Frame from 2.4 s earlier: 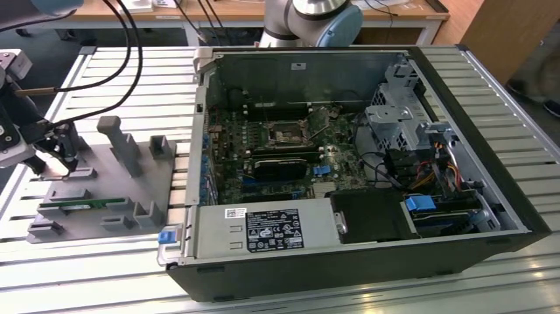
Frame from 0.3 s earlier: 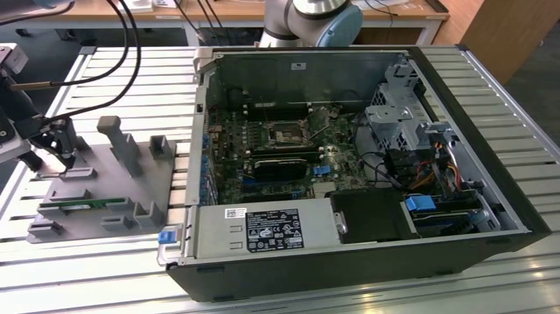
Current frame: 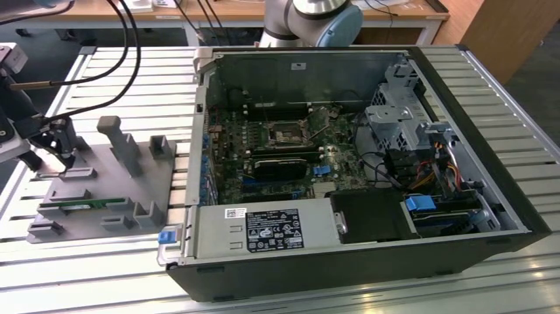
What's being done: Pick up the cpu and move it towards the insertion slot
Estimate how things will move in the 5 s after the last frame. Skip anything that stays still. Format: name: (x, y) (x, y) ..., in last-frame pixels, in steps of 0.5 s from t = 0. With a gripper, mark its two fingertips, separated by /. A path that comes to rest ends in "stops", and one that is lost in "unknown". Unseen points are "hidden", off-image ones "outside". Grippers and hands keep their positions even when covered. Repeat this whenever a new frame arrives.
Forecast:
square silver CPU: (51, 166) (49, 164) (49, 164) (48, 163) (48, 162) (47, 161) (46, 160) (44, 159) (43, 158) stops
gripper: (68, 164)/(39, 165) (67, 163)/(39, 165) (66, 162)/(38, 164) (66, 161)/(37, 163) (65, 161)/(36, 162) (64, 160)/(35, 162) (63, 159)/(34, 161) (62, 158)/(33, 160) (61, 156)/(32, 158) (60, 155)/(30, 157) (58, 153)/(29, 155)

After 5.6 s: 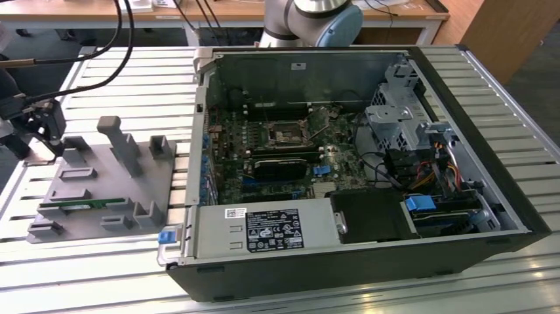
square silver CPU: (39, 154) (37, 152) (36, 151) (34, 149) (33, 148) (31, 146) (30, 145) (28, 143) (25, 140) (22, 137) (19, 133)
gripper: (57, 152)/(27, 154) (56, 150)/(25, 152) (55, 149)/(24, 151) (53, 147)/(22, 149) (51, 145)/(20, 147) (50, 144)/(19, 145) (49, 142)/(17, 144) (47, 141)/(16, 142) (45, 138)/(13, 140) (42, 135)/(10, 137) (40, 132)/(7, 134)

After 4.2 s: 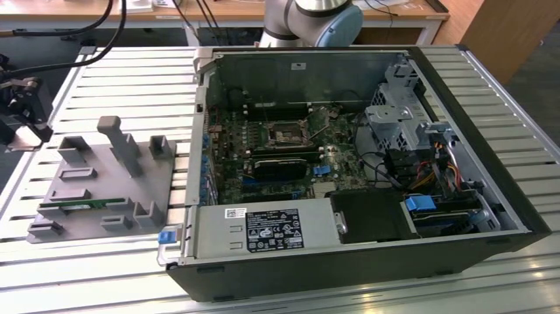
square silver CPU: (24, 140) (21, 136) (18, 132) (14, 128) (10, 124) (6, 119) (3, 113) (2, 108) (1, 104) (1, 102) (1, 99)
gripper: (44, 137)/(12, 139) (41, 134)/(9, 136) (39, 131)/(6, 133) (36, 128)/(2, 129) (30, 121)/outside (26, 116)/outside (21, 110)/outside (16, 105)/outside (11, 99)/outside (5, 92)/outside (9, 92)/outside

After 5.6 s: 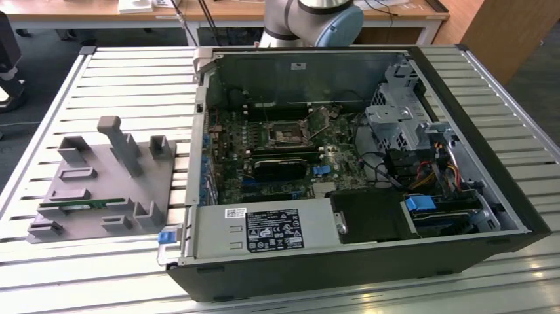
square silver CPU: (1, 96) (2, 95) (4, 94) (6, 94) (10, 94) (12, 94) (15, 94) (17, 93) (20, 93) (23, 93) (25, 93)
gripper: (13, 92)/outside (17, 92)/outside (22, 92)/outside (26, 91)/outside (30, 91)/outside (32, 91)/outside (35, 91)/outside (38, 91)/(0, 93) (41, 91)/(3, 92) (44, 91)/(7, 92) (47, 91)/(10, 92)

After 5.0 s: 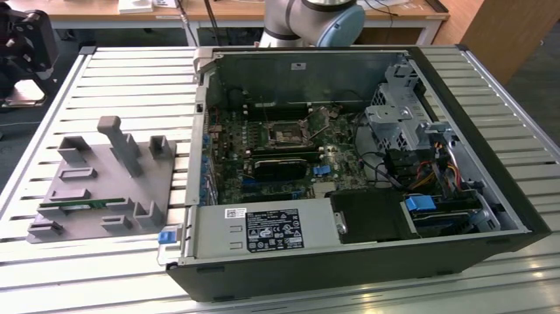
square silver CPU: (25, 93) (29, 93) (31, 93) (34, 92) (36, 92) (39, 92) (42, 92) (45, 92) (48, 92) (50, 92) (53, 92)
gripper: (47, 91)/(10, 92) (50, 91)/(13, 92) (53, 90)/(16, 92) (55, 90)/(18, 92) (58, 90)/(21, 92) (61, 90)/(24, 92) (64, 90)/(27, 92) (66, 90)/(30, 92) (69, 90)/(32, 91) (72, 90)/(35, 91) (74, 90)/(38, 91)

